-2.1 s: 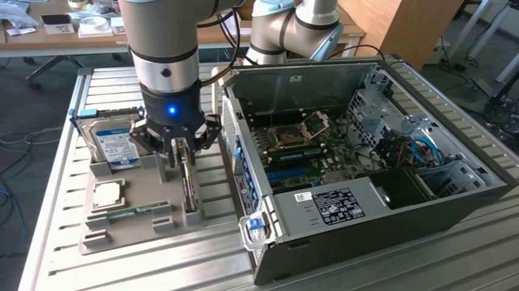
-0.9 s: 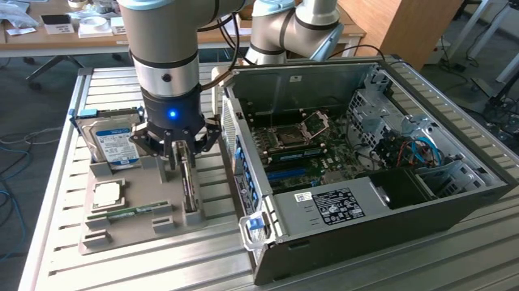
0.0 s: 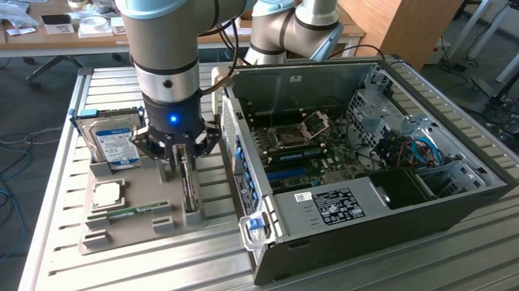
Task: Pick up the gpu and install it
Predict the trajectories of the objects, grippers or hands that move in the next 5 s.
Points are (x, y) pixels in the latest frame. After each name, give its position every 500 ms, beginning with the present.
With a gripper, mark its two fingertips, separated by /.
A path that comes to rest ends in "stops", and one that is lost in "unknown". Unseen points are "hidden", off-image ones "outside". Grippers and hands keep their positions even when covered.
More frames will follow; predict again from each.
gripper: (193, 165)/(174, 167) (193, 167)/(175, 169) (193, 168)/(175, 170) (193, 169)/(175, 171) (193, 171)/(176, 173) (194, 172)/(176, 174) (194, 173)/(176, 175) stops

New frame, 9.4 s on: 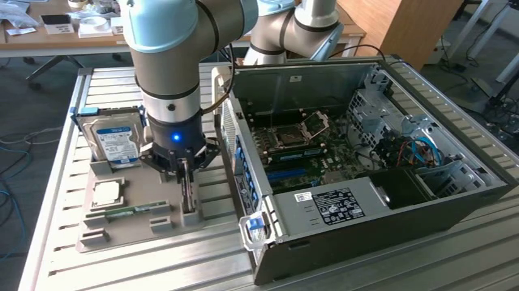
graphics card: (186, 179) (186, 179) (186, 179) (186, 179) (186, 179) (186, 179) (185, 176) (184, 172) (184, 169) (183, 165) (183, 161)
gripper: (191, 179)/(181, 180) (190, 179)/(181, 180) (190, 179)/(181, 180) (190, 179)/(181, 180) (190, 179)/(181, 180) (190, 178)/(181, 180) (190, 176)/(180, 177) (189, 173)/(180, 174) (189, 169)/(179, 170) (188, 164)/(178, 166) (188, 161)/(177, 162)

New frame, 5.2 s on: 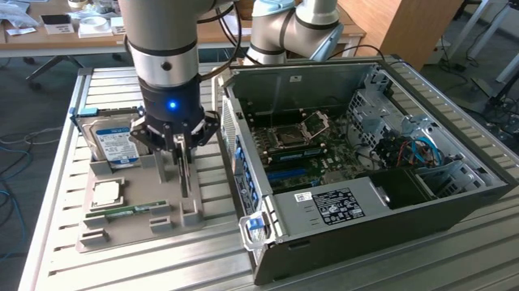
graphics card: (182, 160) (182, 157) (181, 153) (181, 150) (180, 148) (180, 146) (179, 143) (179, 139) (178, 136) (178, 132) (177, 128)
gripper: (187, 160)/(177, 161) (187, 156)/(177, 158) (187, 153)/(176, 154) (186, 150)/(176, 152) (186, 149)/(175, 150) (186, 147)/(175, 148) (185, 144)/(174, 145) (185, 141)/(174, 142) (184, 138)/(173, 139) (184, 134)/(173, 135) (184, 132)/(172, 133)

